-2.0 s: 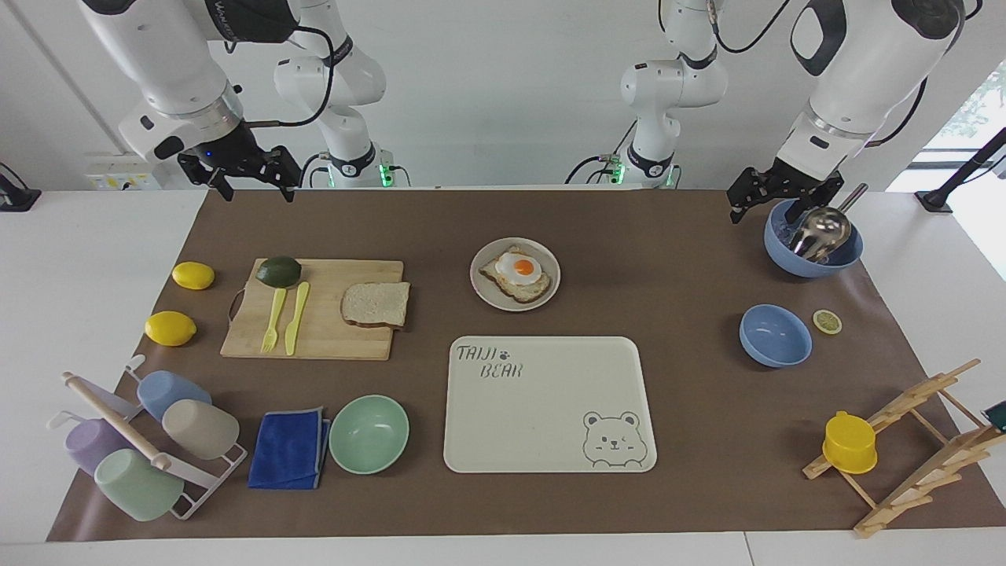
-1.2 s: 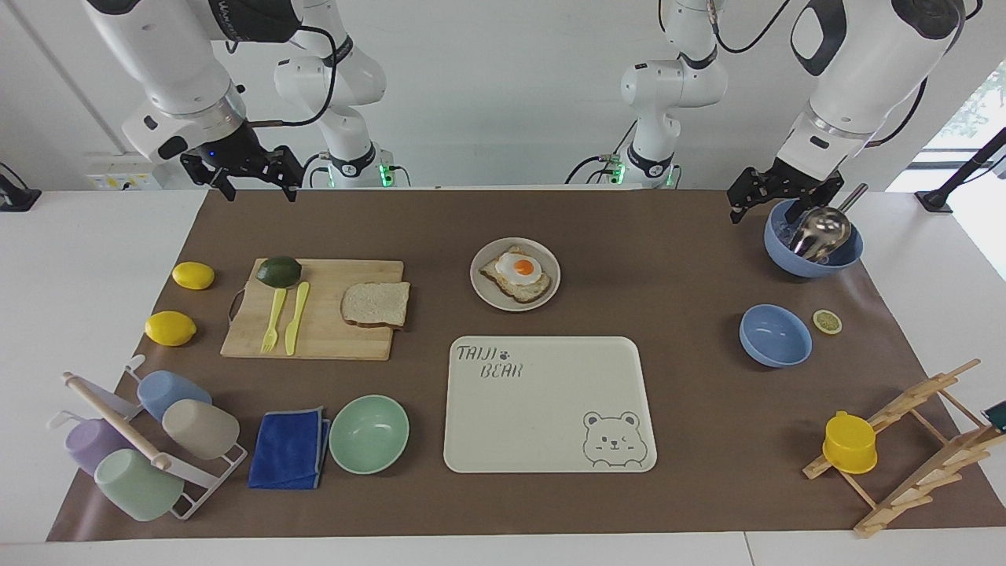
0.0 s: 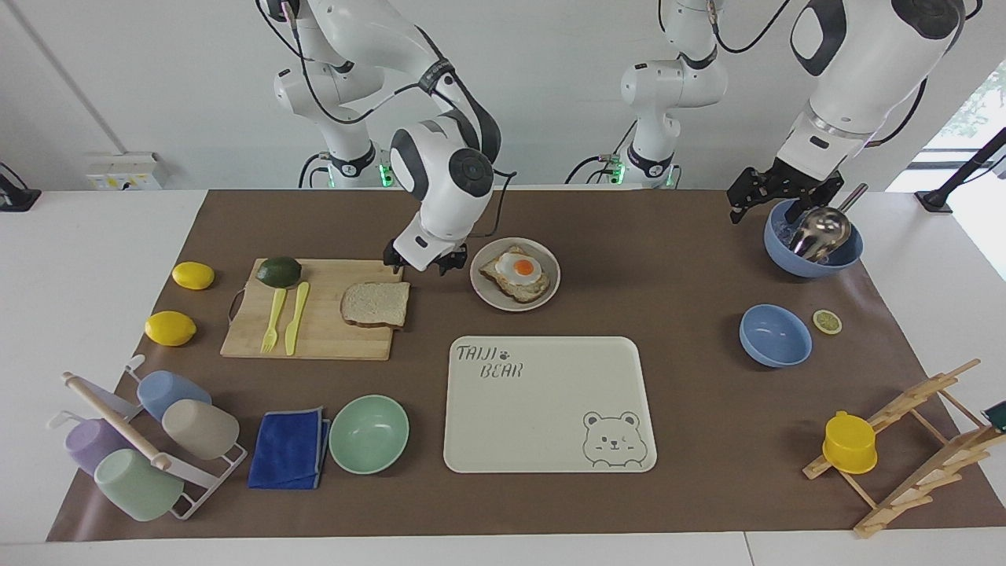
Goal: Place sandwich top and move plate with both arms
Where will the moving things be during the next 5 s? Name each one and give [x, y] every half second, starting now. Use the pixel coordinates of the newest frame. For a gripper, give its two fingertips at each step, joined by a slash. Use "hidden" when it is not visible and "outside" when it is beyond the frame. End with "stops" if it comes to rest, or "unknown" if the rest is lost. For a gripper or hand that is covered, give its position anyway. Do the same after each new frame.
plain bread slice: [376, 303] [376, 303] [376, 303] [376, 303] [372, 303] [386, 299] [464, 273] [509, 257] [510, 259] [515, 261] [519, 259]
robot's right gripper: [396, 270]/[439, 272] [390, 290]/[430, 292] [381, 300]/[421, 303] [375, 302]/[414, 304] [382, 303]/[406, 304] [395, 299]/[401, 299] [474, 258]/[478, 258] [517, 243]/[521, 242] [520, 245]/[524, 245] [525, 247]/[539, 245] [502, 248]/[537, 244]

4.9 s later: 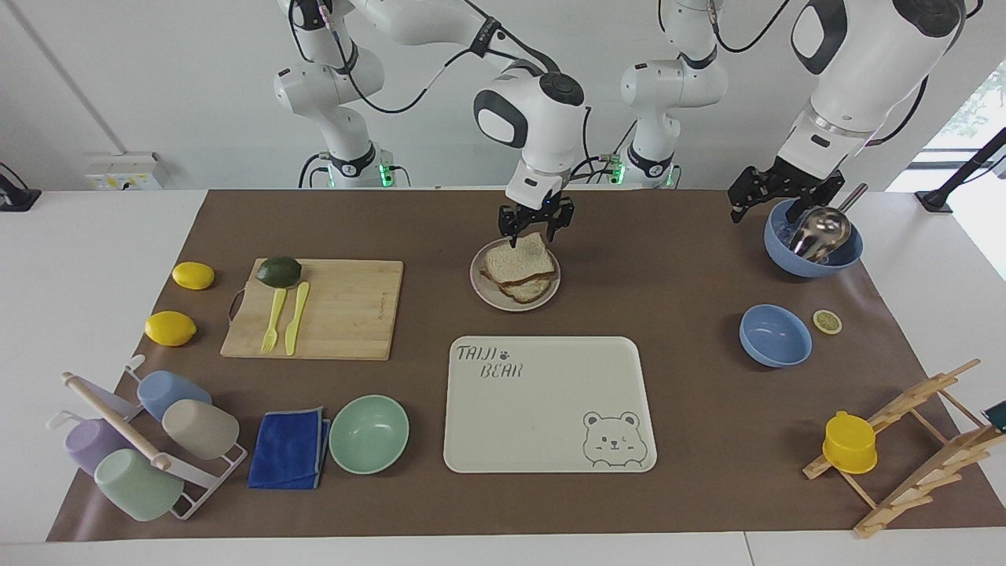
robot's left gripper: [739, 218]/[790, 218] [742, 218]/[792, 217] [691, 238]/[739, 237] [603, 258]/[645, 259] [568, 268]/[605, 270] [558, 265]/[586, 267] [551, 266]/[578, 268] [550, 269]/[571, 270] [550, 270]/[568, 271] [550, 271]/[566, 272] [553, 272]/[558, 272]
robot's right gripper: [513, 246]/[547, 240] [426, 246]/[474, 245] [326, 207]/[380, 212] [284, 199]/[340, 202] [265, 195]/[322, 196] [252, 200]/[309, 200] [243, 200]/[300, 201] [235, 200]/[291, 202] stops

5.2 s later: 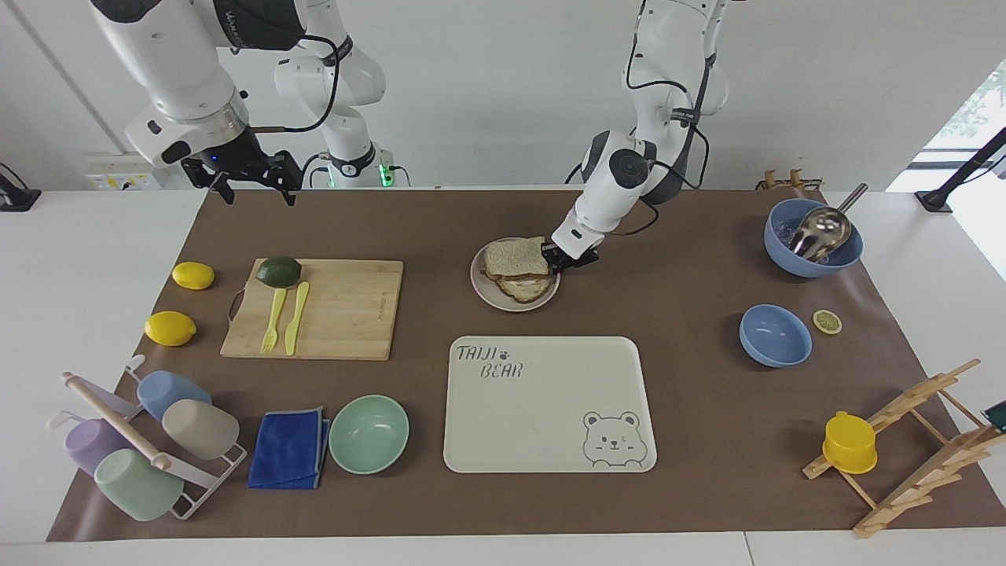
plain bread slice: [517, 259] [525, 262] [537, 264] [550, 301] [545, 356] [547, 373] [548, 378] stops
round beige plate: [516, 274] [523, 277] [537, 281] [549, 318] [545, 375] [545, 392] [548, 397] stops
bread slice with fried egg: [516, 275] [525, 279] [539, 283] [552, 321] [548, 378] [550, 395] stops
robot's left gripper: [554, 272]/[555, 272] [564, 275]/[565, 276] [580, 275]/[582, 275] [600, 310]/[601, 311] [593, 369]/[595, 369] [595, 384]/[597, 384] [596, 387]/[598, 387] [603, 393]/[627, 392] [654, 398]/[694, 395] [724, 346]/[768, 341] [757, 259]/[806, 255]

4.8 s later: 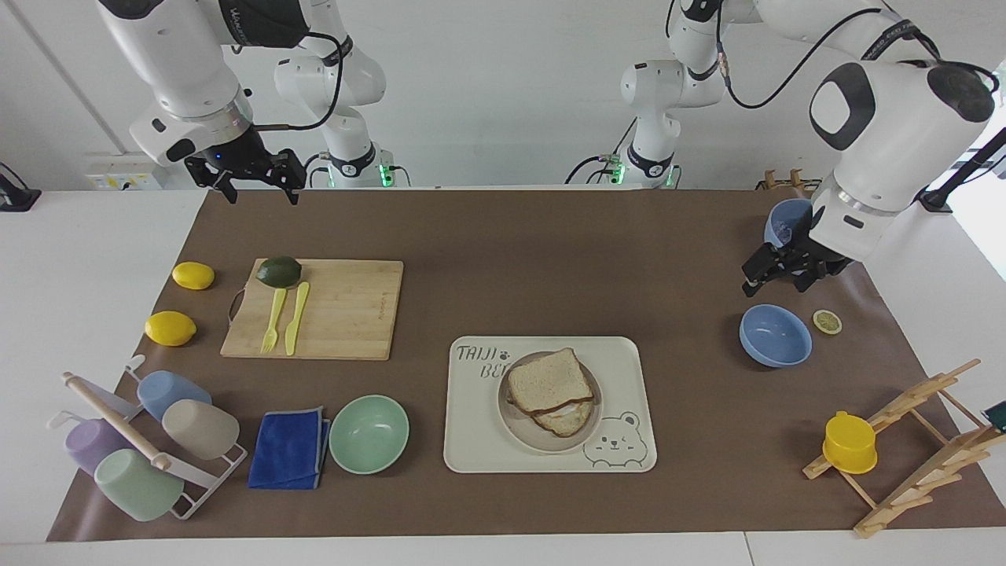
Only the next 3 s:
robot's left gripper: [751, 291]/[799, 286] [749, 222]/[798, 218] [739, 221]/[787, 217] [740, 206]/[791, 202] [734, 212]/[784, 209] stops

